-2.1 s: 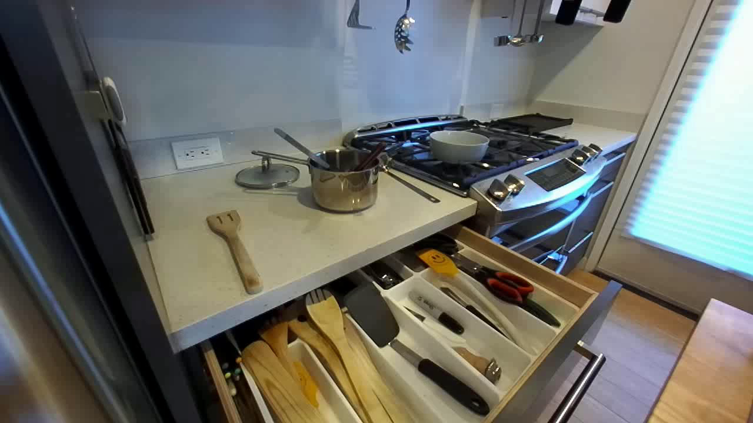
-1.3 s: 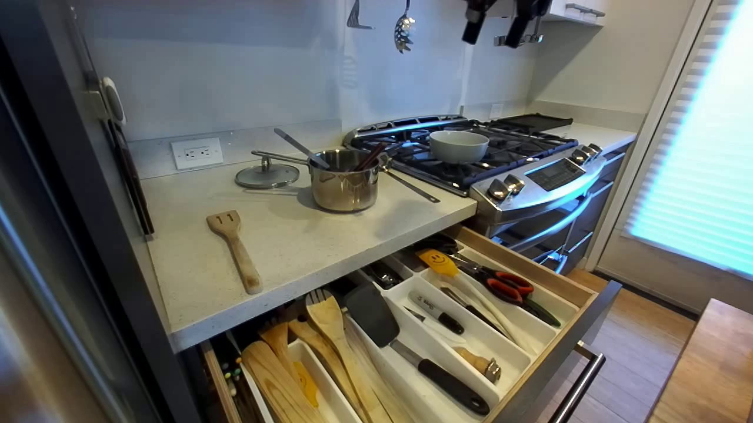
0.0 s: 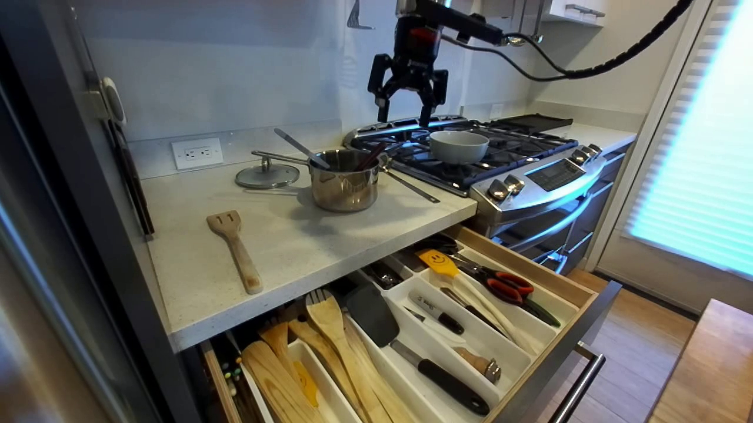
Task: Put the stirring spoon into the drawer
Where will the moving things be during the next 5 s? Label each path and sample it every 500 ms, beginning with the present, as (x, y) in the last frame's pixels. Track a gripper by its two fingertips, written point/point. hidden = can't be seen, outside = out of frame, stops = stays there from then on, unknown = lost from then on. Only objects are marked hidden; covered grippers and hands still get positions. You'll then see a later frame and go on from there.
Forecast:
gripper: (423, 127)/(385, 124) (394, 149)/(357, 146) (393, 159)/(364, 159) (389, 162)/(379, 163) (374, 149)/(371, 149) (363, 108)/(361, 108) (383, 114)/(360, 110) (400, 125)/(366, 125) (385, 145)/(354, 143) (396, 149)/(367, 148) (388, 153)/(378, 153)

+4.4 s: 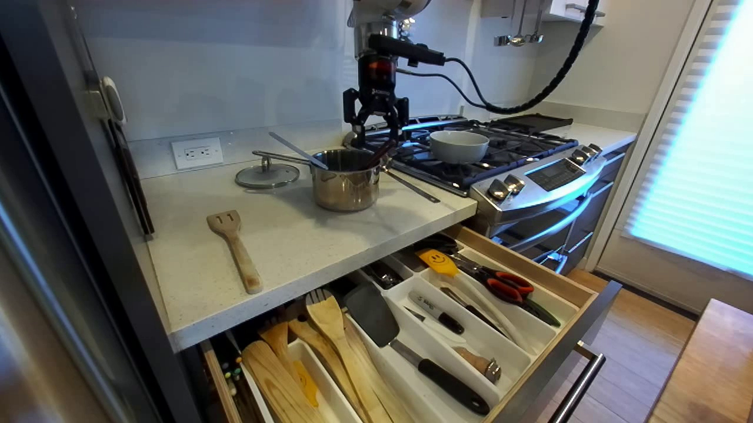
red-handled white spatula: (366, 167) (367, 167) (368, 167) (365, 156) (356, 123) (347, 90) (357, 91) (396, 141) (435, 191) (471, 226) (504, 251)
gripper: (395, 148)/(364, 147) (390, 153)/(378, 153) (397, 153)/(374, 152) (390, 158)/(379, 157) (375, 144)/(365, 142) (359, 94)/(348, 89) (402, 35)/(392, 24) (461, 59)/(450, 46) (467, 143)/(455, 136) (584, 230)/(572, 231) (571, 233)/(560, 236)

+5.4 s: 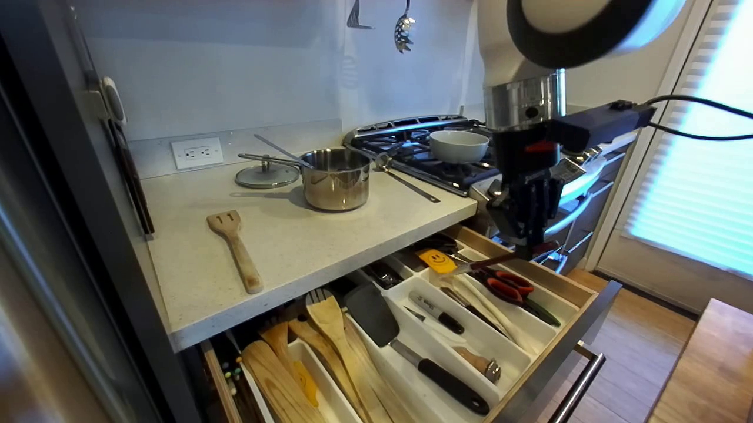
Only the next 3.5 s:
red-handled white spatula: (493, 261) (480, 247) (466, 239) (469, 249) (460, 256) (451, 260) (440, 261) (431, 275)
gripper: (534, 252)/(526, 258) (516, 247)/(507, 253) (503, 240)/(496, 247) (500, 252)/(492, 260) (491, 261)/(484, 268) (480, 264)/(474, 271) (479, 262)/(472, 273) (489, 264)/(473, 292)

